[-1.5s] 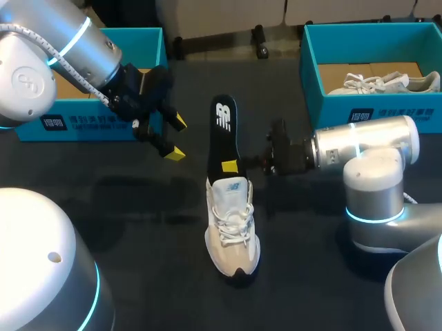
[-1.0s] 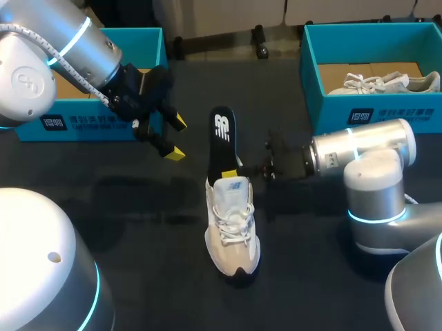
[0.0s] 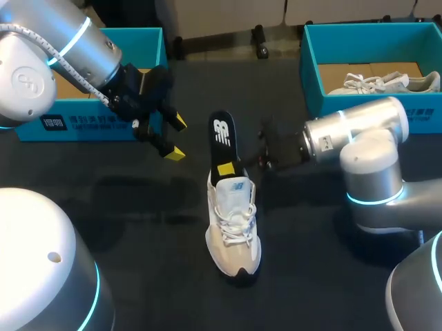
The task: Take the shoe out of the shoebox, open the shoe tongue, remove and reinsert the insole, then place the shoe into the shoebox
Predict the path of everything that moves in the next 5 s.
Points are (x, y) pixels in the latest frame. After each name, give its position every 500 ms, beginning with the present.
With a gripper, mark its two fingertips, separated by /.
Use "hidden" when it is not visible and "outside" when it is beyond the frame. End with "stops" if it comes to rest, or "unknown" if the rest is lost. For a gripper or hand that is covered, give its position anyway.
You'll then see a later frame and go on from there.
black insole with white logo: (229, 177) (229, 182) (229, 187) (230, 193) (230, 197) (230, 199) (231, 203) (231, 208) (231, 212) stops
robot's right gripper: (219, 172)/(219, 172) (219, 184)/(220, 184) (219, 173)/(220, 172) (220, 177)/(221, 177) (220, 183)/(221, 182) (218, 173)/(220, 171) (217, 183)/(217, 183) (217, 183)/(219, 182) (222, 174)/(222, 173) (221, 188)/(221, 187) (221, 186)/(222, 185)

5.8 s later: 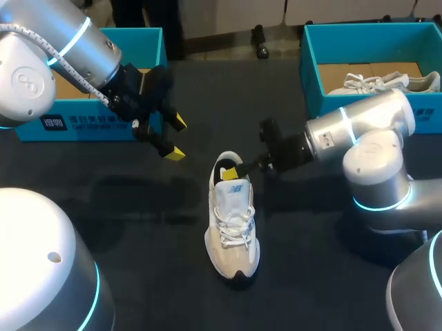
robot's left gripper: (182, 130)/(182, 156) (182, 130)/(182, 156) (182, 130)/(182, 156) (182, 130)/(182, 156) (182, 130)/(182, 156) (182, 130)/(182, 156) (168, 113)/(165, 137) (147, 88)/(142, 112) (136, 73)/(133, 100) stops
robot's right gripper: (224, 177)/(224, 177) (217, 175)/(224, 171) (218, 168)/(231, 161) (228, 161)/(242, 158) (240, 166)/(242, 166) (241, 165)/(241, 165) (237, 159)/(237, 159) (232, 166)/(232, 166) (231, 165)/(231, 165) (234, 171)/(234, 171) (230, 177)/(230, 177)

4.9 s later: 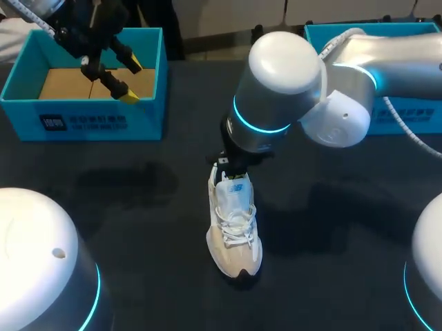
robot's right gripper: (231, 177)/(231, 177) (230, 182)/(230, 182) (226, 190)/(226, 190) (225, 197)/(225, 197) (224, 185)/(224, 185) (225, 193)/(225, 193) (227, 184)/(227, 184) (230, 199)/(230, 199) (229, 192)/(229, 192) (231, 189)/(231, 189) (219, 193)/(239, 189)

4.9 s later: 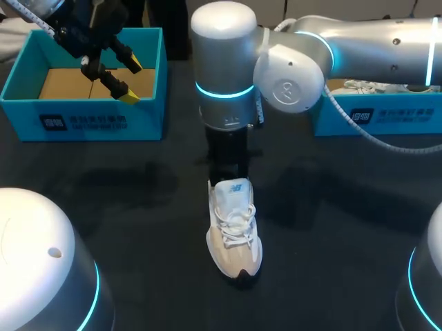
robot's right gripper: (221, 192)/(236, 190) (212, 197)/(249, 192) (211, 197)/(249, 192) (211, 198)/(247, 193) (224, 198)/(237, 196) (230, 199)/(242, 197) (228, 190)/(241, 188) (222, 183)/(253, 172) (223, 180)/(255, 160) (222, 167)/(241, 137) (227, 168)/(230, 135)

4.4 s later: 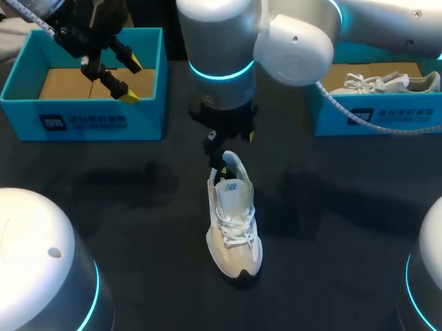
white and beige sneaker: (234, 217) (234, 217) (234, 217) (234, 216) (234, 214) (234, 208) (257, 171) (271, 140) (273, 131) (303, 112) (352, 80)
black insole with white logo: (234, 220) (234, 220) (234, 220) (234, 219) (234, 218) (234, 211) (256, 176) (270, 146) (272, 137) hidden hidden
robot's right gripper: (224, 170)/(245, 142) (228, 167)/(231, 134) (224, 169)/(225, 137) (231, 175)/(229, 146) (229, 172)/(228, 160) (227, 164)/(226, 160) (240, 124)/(239, 120) (253, 88)/(251, 83) (254, 88)/(253, 83) (276, 73)/(275, 68) (332, 48)/(331, 44)

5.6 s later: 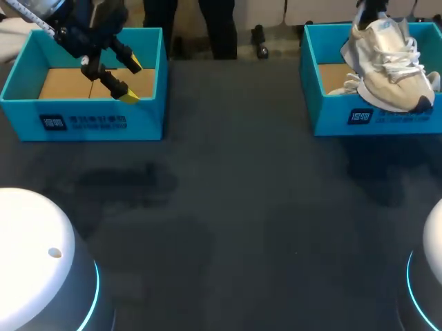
white and beige sneaker: (386, 59) (387, 57) (416, 40) (432, 30) (413, 28) (395, 24) (385, 19) (381, 9) (379, 3) (380, 12) (380, 30)
robot's right gripper: (364, 29)/(362, 25) (368, 28)/(367, 24) (400, 12)/(398, 8) (418, 2)/outside (421, 1)/outside (430, 3)/outside (430, 2)/outside (435, 2)/(441, 1) (435, 2)/(441, 1) (434, 11)/(440, 10) (433, 27)/(439, 26)

